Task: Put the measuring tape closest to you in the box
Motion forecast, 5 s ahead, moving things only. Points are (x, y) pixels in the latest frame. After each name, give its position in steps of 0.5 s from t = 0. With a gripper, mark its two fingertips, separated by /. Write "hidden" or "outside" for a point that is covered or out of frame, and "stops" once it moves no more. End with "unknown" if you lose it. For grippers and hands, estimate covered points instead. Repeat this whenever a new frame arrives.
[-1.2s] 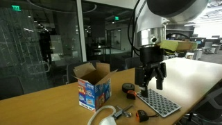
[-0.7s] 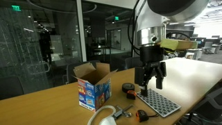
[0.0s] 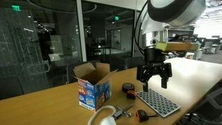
black and orange measuring tape: (142, 116) (142, 116) (142, 116) (142, 116) (143, 116) (142, 115) (142, 106) (138, 85) (123, 63) (104, 57) (94, 72)
gripper: (164, 88)/(147, 92) (159, 89)/(141, 89) (151, 104)/(136, 101) (149, 115)/(134, 112) (150, 117)/(137, 116) (148, 115)/(137, 116) (147, 112)/(136, 113) (145, 86)/(135, 87) (129, 62)/(118, 62) (108, 58)/(98, 57) (97, 69)/(87, 66)

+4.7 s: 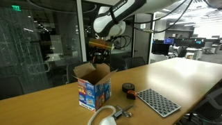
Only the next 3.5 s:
black and orange measuring tape: (99, 59) (92, 78) hidden hidden hidden hidden hidden hidden
gripper: (102, 61)/(93, 59) (97, 71)/(86, 68) (99, 71)/(88, 70) (114, 55)/(102, 57) (129, 46)/(116, 49) (149, 60)/(134, 64) (163, 81)/(145, 82) (177, 87)/(159, 89)

